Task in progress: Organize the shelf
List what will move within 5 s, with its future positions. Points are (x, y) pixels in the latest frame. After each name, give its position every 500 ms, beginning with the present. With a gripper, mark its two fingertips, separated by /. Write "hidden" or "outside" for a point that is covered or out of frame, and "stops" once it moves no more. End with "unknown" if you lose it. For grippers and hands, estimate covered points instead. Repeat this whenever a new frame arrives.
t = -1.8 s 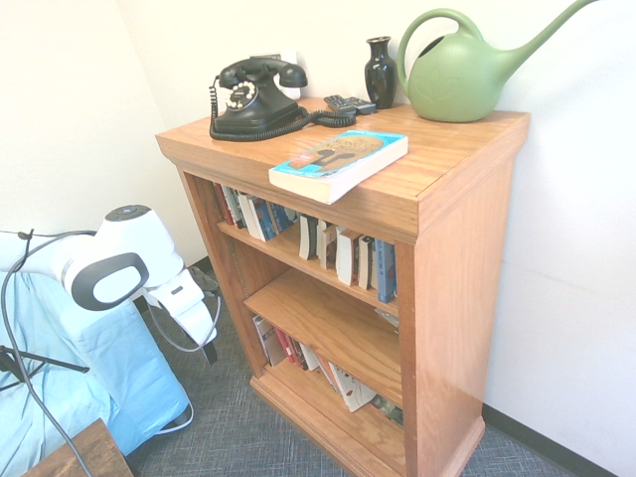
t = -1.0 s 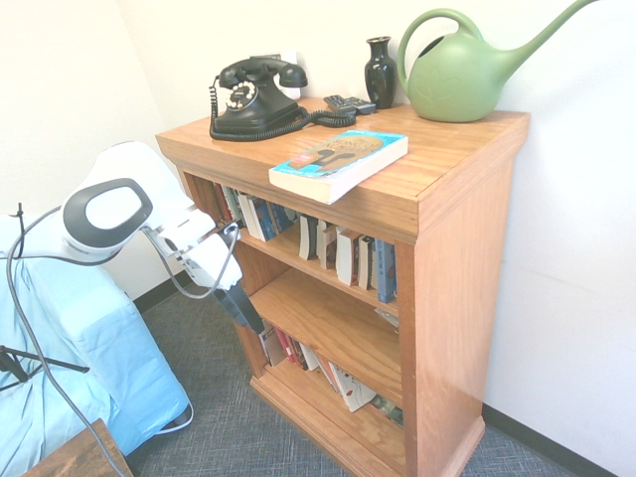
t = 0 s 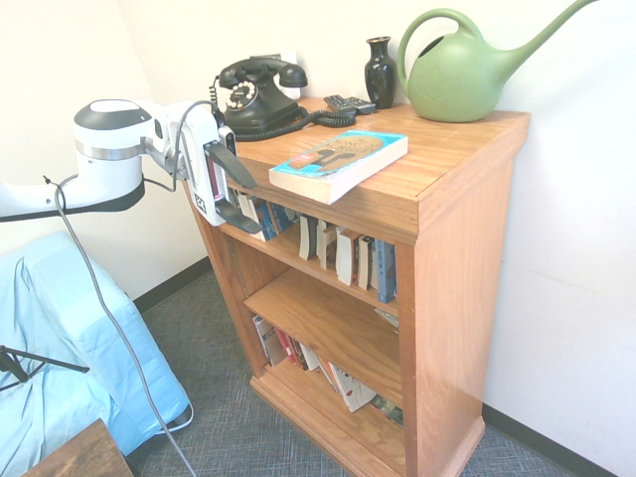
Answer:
blue and gold paperback book: (339, 164) (339, 164) (339, 164) (339, 163) (340, 161) (342, 158) (336, 156) (301, 157) (266, 157) (221, 193) (200, 224)
gripper: (251, 187)/(256, 229) (277, 165)/(283, 209) (290, 159)/(296, 203) (308, 161)/(313, 206) (311, 163)/(315, 206) (313, 174)/(315, 195) (317, 175)/(318, 184) (291, 151)/(291, 158) (242, 202)/(243, 207) (201, 245)/(202, 247) (186, 276)/(186, 277)

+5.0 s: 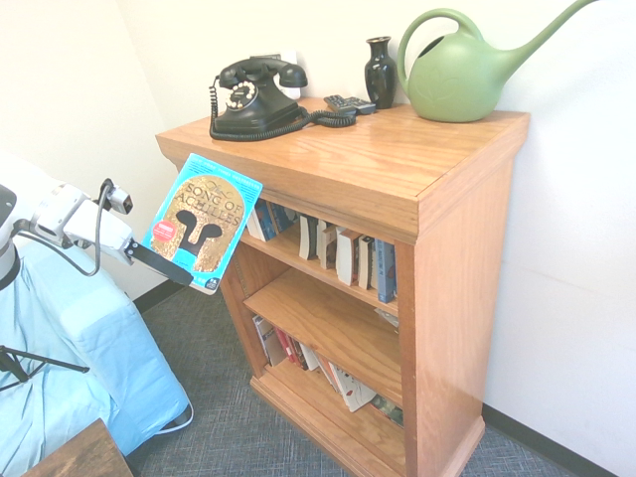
blue and gold paperback book: (200, 224) (203, 243) (213, 257) (230, 258) (238, 246) (242, 239) (249, 238) (256, 237) (263, 231) (270, 225) (272, 225)
black paperback book: (313, 234) (313, 234) (313, 234) (313, 234) (313, 234) (313, 234) (313, 234) (312, 234) (307, 232) (300, 228) (300, 228)
gripper: (186, 276)/(186, 277) (187, 290)/(186, 291) (205, 307)/(203, 307) (224, 301)/(222, 302) (227, 286)/(224, 286) (227, 274)/(224, 273) (230, 269)/(226, 268) (234, 253)/(230, 252) (243, 248)/(239, 247) (253, 241)/(250, 240) (256, 241)/(253, 241)

